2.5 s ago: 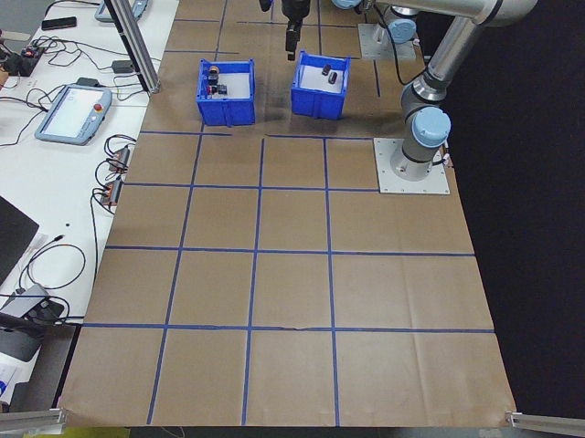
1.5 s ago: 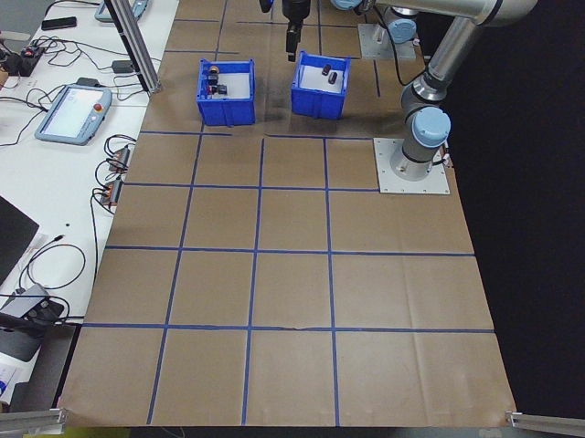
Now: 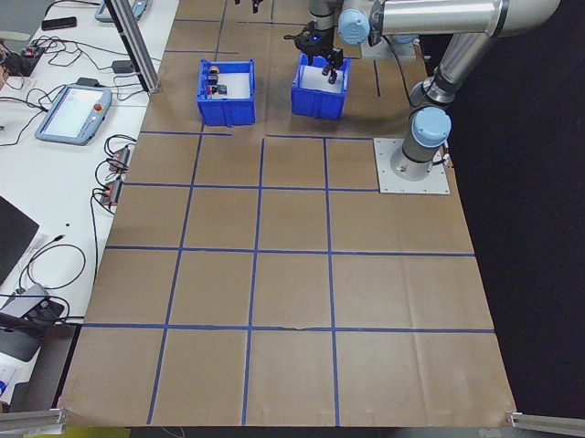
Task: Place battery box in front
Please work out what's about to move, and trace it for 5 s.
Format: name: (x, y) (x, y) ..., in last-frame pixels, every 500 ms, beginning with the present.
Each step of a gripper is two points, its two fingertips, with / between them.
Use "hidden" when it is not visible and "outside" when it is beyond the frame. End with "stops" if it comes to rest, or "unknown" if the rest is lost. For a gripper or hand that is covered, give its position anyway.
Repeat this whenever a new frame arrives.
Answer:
blue bin with batteries: (320, 86) (320, 86) (320, 86) (320, 86) (320, 86) (320, 86) (307, 86) (291, 87) (271, 86) (244, 81) (216, 76)
blue bin with push buttons: (226, 92) (226, 92) (226, 92) (225, 91) (224, 88) (222, 85) (220, 59) (217, 28) (224, 8) (246, 5) (269, 2)
left gripper: (237, 4)/(255, 13) (237, 31)/(258, 38) (237, 59)/(260, 62) (238, 77)/(261, 79) (241, 73)/(256, 74) (244, 68)/(250, 69) outside outside outside outside outside
right gripper: (332, 73)/(313, 62) (341, 78)/(320, 69) (351, 84)/(328, 76) (356, 87)/(335, 81) (352, 86)/(338, 82) (348, 85)/(341, 83) (335, 85)/(330, 83) (320, 85)/(315, 83) (300, 83)/(295, 81) (272, 78)/(266, 76) (243, 73)/(238, 72)

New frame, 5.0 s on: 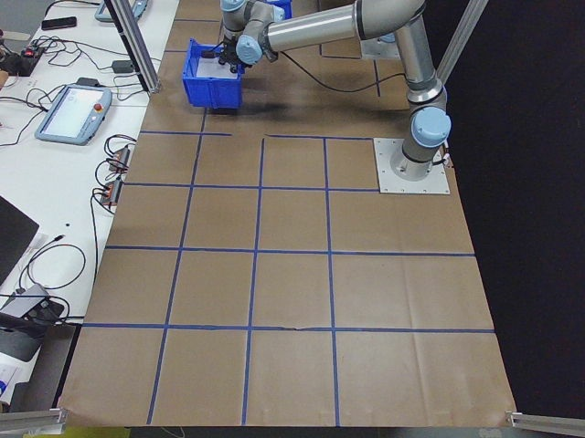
blue bin with push buttons: (271, 2) (273, 2) (275, 3) (277, 5) (280, 9) (289, 24) (296, 38) (300, 52) (304, 62) (306, 68) (309, 74)
left gripper: outside outside outside outside outside (312, 16)/(317, 16) (315, 24)/(320, 24) (321, 37)/(326, 37) (325, 46)/(330, 46) (328, 52)/(334, 52) (328, 56)/(337, 56)
right gripper: (240, 72)/(235, 71) (242, 70)/(236, 69) (244, 68)/(237, 67) (249, 66)/(232, 64) (256, 64)/(232, 60) (274, 60)/(256, 48) (291, 62)/(280, 48) (306, 71)/(303, 58) (311, 75)/(311, 63) stops

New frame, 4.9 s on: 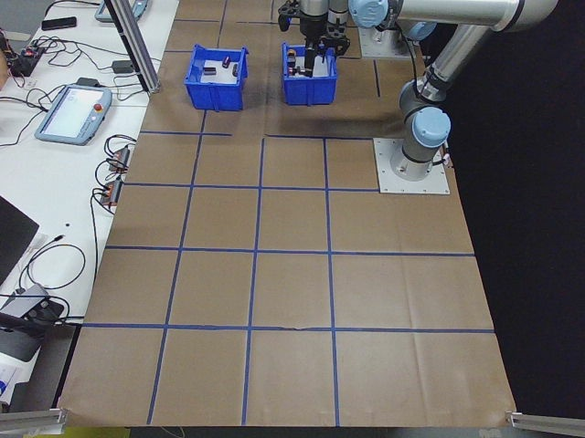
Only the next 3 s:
left gripper: (330, 58)/(336, 58) (318, 50)/(340, 50) outside outside outside outside outside

